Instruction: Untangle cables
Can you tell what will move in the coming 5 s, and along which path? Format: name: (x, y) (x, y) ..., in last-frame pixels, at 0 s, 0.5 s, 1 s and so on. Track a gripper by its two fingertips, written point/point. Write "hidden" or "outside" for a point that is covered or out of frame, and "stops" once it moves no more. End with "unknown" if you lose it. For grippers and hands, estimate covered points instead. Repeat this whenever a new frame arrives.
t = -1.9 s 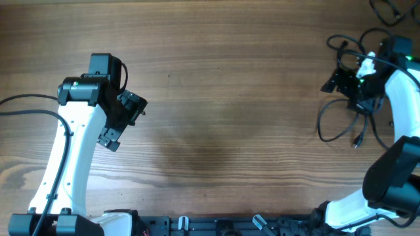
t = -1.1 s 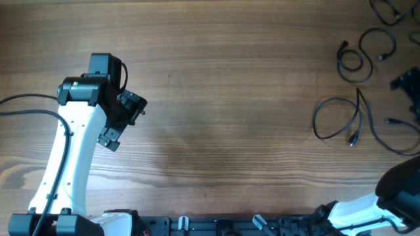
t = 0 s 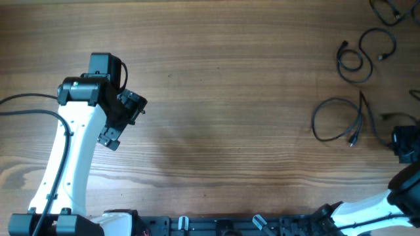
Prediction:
robot's right gripper: (399, 149)/(399, 151) outside (373, 98)/(384, 118) (364, 123)/(365, 124) (382, 75)/(401, 106) (282, 126)/(314, 139) (275, 139)/(309, 144) (279, 139)/(314, 149) (281, 115)/(316, 115) (280, 116)/(314, 106) (290, 124)/(324, 117)

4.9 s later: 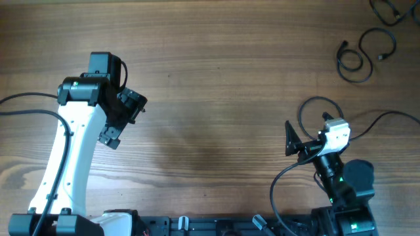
robot's left gripper: (119, 139)/(139, 110) (119, 139)/(139, 110) (119, 139)/(139, 110) (119, 139)/(139, 110) (119, 139)/(139, 110) (119, 139)/(139, 110) (119, 139)/(139, 110) (121, 141)/(142, 113) (125, 142)/(154, 122) (147, 136)/(176, 136) (144, 142)/(174, 149)
robot's right gripper: (287, 123)/(322, 114) (298, 122)/(334, 118) (300, 121)/(335, 119) (302, 121)/(340, 118) stops

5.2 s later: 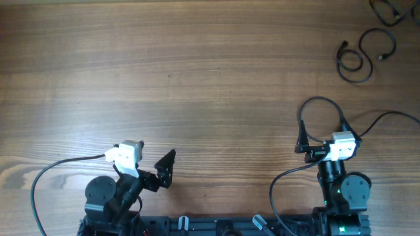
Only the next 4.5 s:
robot's left gripper: (144, 143)/(173, 151) (142, 138)/(172, 146) (134, 123)/(165, 130) (116, 125)/(151, 126) (110, 126)/(146, 125) stops

